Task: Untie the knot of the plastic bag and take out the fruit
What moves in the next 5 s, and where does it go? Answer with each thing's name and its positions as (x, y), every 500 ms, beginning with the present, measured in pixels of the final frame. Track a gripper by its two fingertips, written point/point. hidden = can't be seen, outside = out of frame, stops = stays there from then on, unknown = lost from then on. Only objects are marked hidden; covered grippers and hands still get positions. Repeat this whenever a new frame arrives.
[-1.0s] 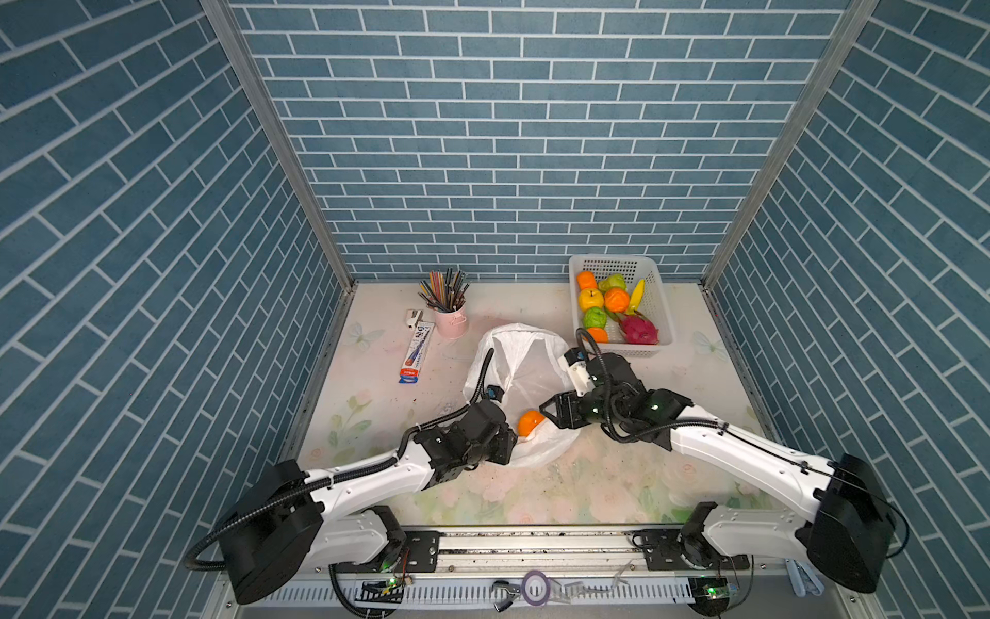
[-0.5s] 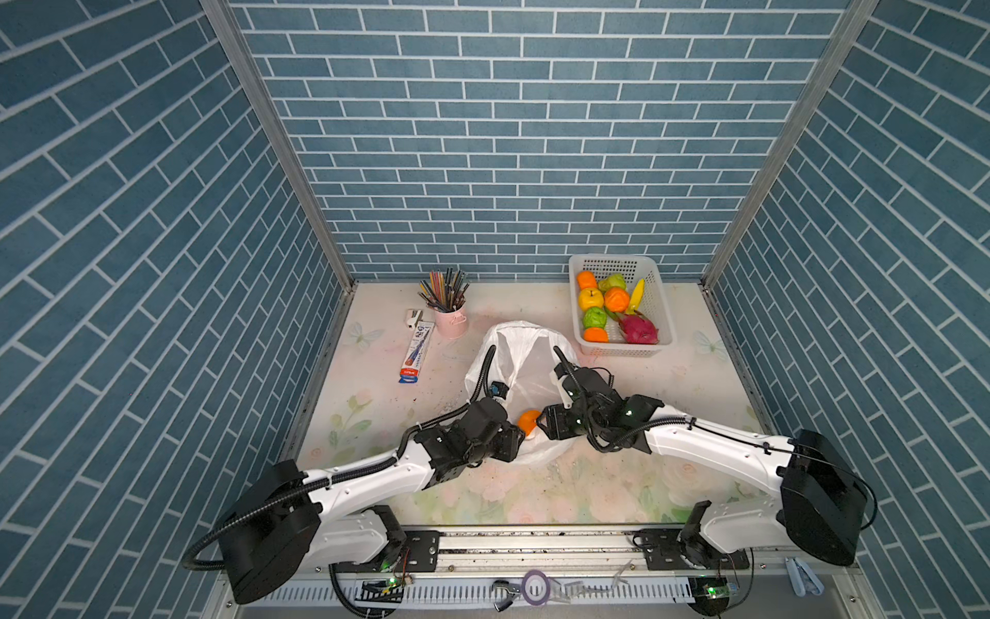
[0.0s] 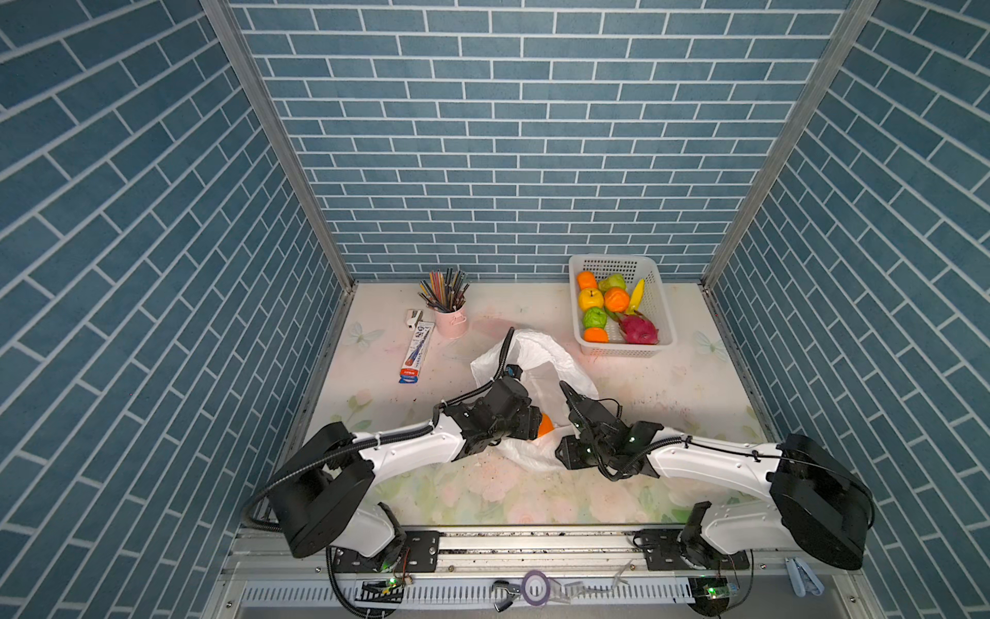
orange: (541, 426) (550, 423) (550, 415) (549, 405) (548, 395) (549, 386) (548, 381) (556, 373) (588, 343) (625, 293) (622, 312)
robot's left gripper: (514, 413)/(541, 417) (525, 420)/(555, 427) (536, 418)/(554, 422) (538, 399)/(554, 402) (535, 391)/(550, 391) (536, 381)/(550, 380) (537, 379)/(551, 378) (530, 377)/(555, 375) (515, 348)/(543, 360) (518, 346)/(545, 369) (518, 346)/(544, 371)
robot's right gripper: (555, 454)/(566, 453) (556, 458)/(567, 457) (557, 455)/(569, 454) (562, 450)/(574, 450) (551, 415)/(575, 414) (550, 415)/(577, 392) (533, 400)/(558, 374) (538, 388)/(556, 371) (589, 338)/(611, 329) (623, 286)/(641, 289) (611, 308)/(628, 313)

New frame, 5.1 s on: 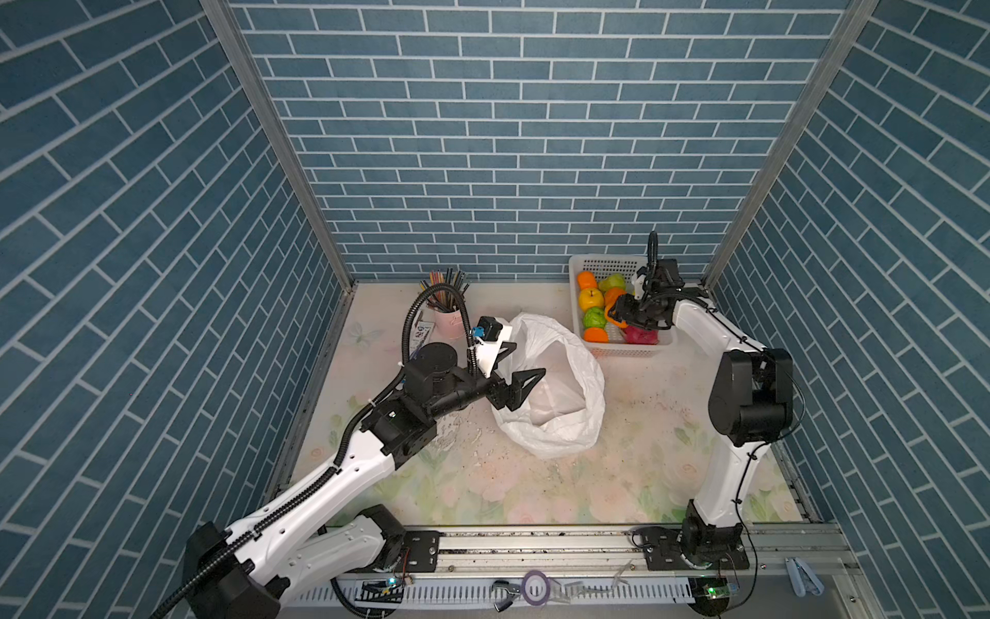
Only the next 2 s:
robot's left gripper: (518, 346)/(544, 371) (511, 344)/(540, 368) (487, 338)/(521, 356) (405, 364)/(443, 362) (386, 380)/(422, 376)
robot's right gripper: (610, 313)/(627, 318) (603, 324)/(627, 332) (628, 301)/(658, 309) (675, 377)/(710, 391) (664, 373)/(703, 379)

